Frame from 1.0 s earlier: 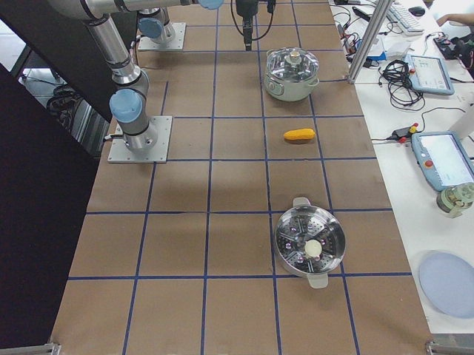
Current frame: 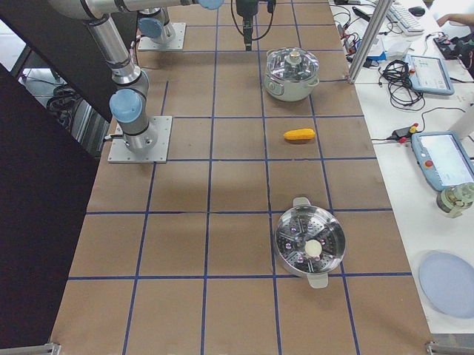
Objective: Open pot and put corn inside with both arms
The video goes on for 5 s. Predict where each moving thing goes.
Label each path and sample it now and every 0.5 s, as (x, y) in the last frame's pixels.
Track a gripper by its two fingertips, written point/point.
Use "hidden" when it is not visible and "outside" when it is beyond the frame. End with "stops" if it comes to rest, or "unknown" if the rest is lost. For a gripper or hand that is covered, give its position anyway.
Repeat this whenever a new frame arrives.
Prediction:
glass pot lid: (293, 64) (293, 64) (293, 64) (293, 64) (293, 64) (293, 64) (293, 62) (293, 53) (293, 34) (293, 19) (287, 25)
left gripper: (248, 51)/(248, 46) (248, 51)/(248, 46) (248, 51)/(248, 46) (248, 51)/(248, 46) (248, 51)/(248, 46) (248, 51)/(248, 46) (248, 51)/(248, 46) (259, 64)/(259, 58) (284, 91)/(283, 85) (305, 117)/(304, 111) (306, 131)/(305, 124)
right gripper: outside outside outside (286, 42)/(286, 36) (289, 49)/(289, 43) (293, 57)/(292, 50) (294, 58)/(294, 52) (295, 48)/(294, 43) (294, 30)/(294, 25) (293, 16)/(292, 11) (287, 21)/(286, 17)

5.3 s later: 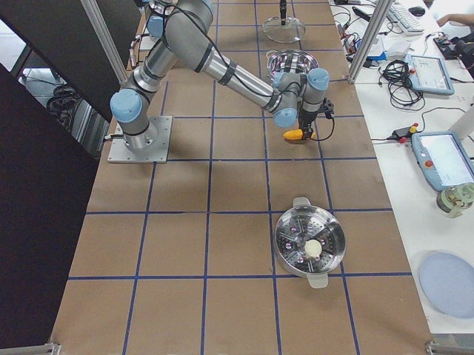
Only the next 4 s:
glass pot lid: (284, 29) (283, 33) (282, 36) stops
yellow corn cob: (299, 135) (297, 105) (295, 76) (295, 61) (293, 67) (290, 72) stops
left gripper: (306, 139)/(305, 132) (303, 109)/(303, 103) (301, 80)/(300, 74) (300, 64)/(299, 58) (298, 70)/(298, 64) (296, 69)/(295, 63) (296, 56)/(295, 50) (284, 50)/(283, 44) (264, 52)/(263, 47)

